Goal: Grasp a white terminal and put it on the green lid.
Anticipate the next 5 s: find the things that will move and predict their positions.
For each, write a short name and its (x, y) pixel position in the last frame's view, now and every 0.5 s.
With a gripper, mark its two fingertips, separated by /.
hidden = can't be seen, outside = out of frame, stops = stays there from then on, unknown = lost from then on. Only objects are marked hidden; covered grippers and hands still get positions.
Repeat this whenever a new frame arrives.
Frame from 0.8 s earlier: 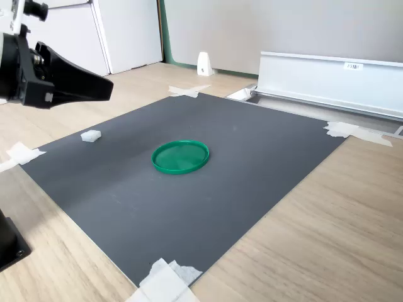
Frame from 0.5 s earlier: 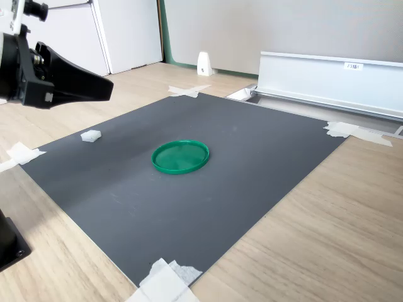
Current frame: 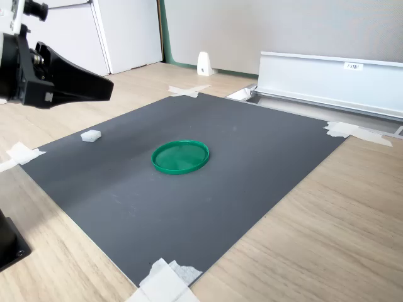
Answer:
white terminal block: (91, 136) (91, 136) (91, 136) (91, 136) (91, 136) (91, 136) (91, 136) (91, 136) (91, 136) (102, 127) (127, 103)
gripper: (109, 90)/(109, 90) (124, 72)/(124, 72) (130, 43)/(130, 43) (82, 59)/(82, 59) (70, 81)/(83, 75) (49, 85)/(79, 63) (68, 112)/(92, 92) (71, 133)/(97, 113) (77, 143)/(103, 123) (85, 138)/(95, 131) (97, 84)/(111, 77)

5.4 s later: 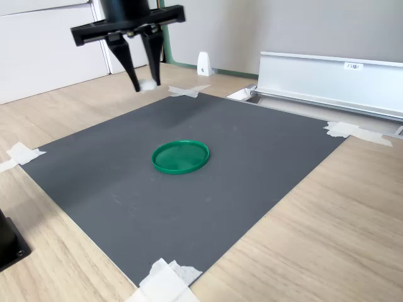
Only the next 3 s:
white terminal block: (147, 85) (169, 119) (182, 143) (189, 151) stops
gripper: (139, 87)/(157, 81) (163, 127)/(182, 121) (172, 145)/(190, 140) (168, 149)/(202, 140) (156, 64)/(189, 51) outside (96, 25)/(96, 25)

